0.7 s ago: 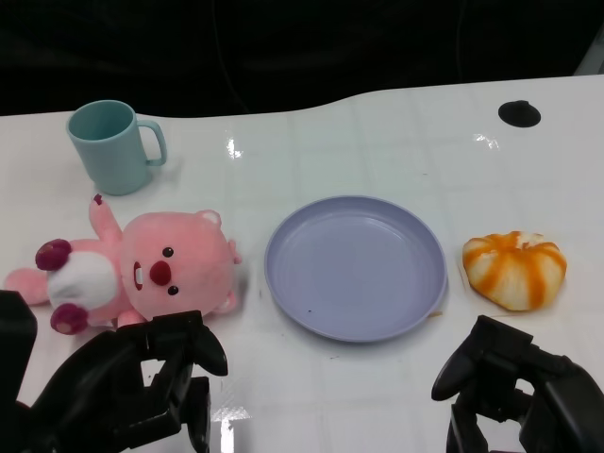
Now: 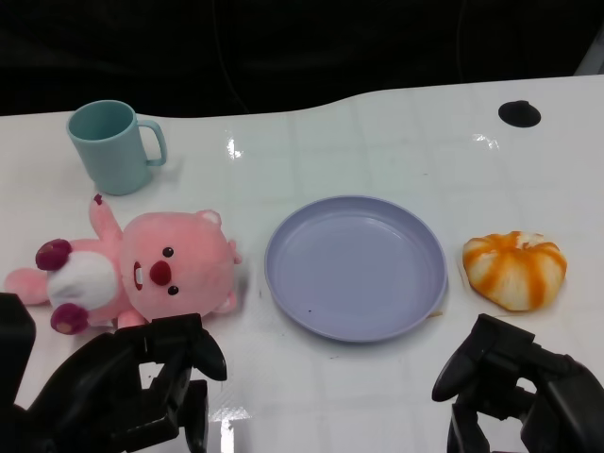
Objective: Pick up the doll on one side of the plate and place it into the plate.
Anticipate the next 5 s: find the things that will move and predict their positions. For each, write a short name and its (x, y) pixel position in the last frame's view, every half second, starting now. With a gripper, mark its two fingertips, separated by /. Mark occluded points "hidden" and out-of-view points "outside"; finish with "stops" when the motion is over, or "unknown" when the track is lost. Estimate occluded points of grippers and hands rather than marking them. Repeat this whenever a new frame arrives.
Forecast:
pink plush doll: (138, 272) (138, 272) (138, 272) (138, 272) (138, 272) (137, 271) (137, 271) (138, 270) (140, 269) (142, 268) (203, 248)
left gripper: (199, 451)/(223, 378) (215, 417)/(230, 342) (231, 382)/(237, 306) (200, 340)/(207, 245) (159, 296)/(167, 178) (146, 302)/(151, 199) (133, 307)/(134, 220) (126, 306)/(127, 232) (124, 301)/(126, 238) (123, 295)/(125, 243) (180, 277)/(182, 223)

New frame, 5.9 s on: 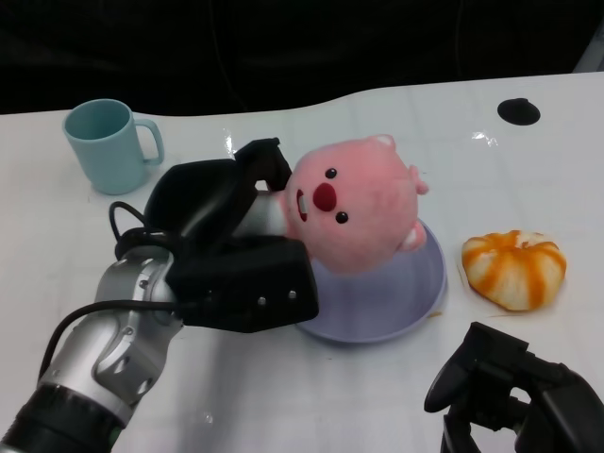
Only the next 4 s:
pink plush doll: (311, 213) (335, 236) (359, 259) (349, 260) stops
left gripper: (283, 243)/(284, 185) (297, 254)/(304, 189) (311, 265)/(325, 193) (302, 258)/(314, 170) (268, 261)/(293, 178) (241, 357)/(266, 272) (214, 451)/(240, 366) (215, 451)/(236, 370) (216, 451)/(234, 372)

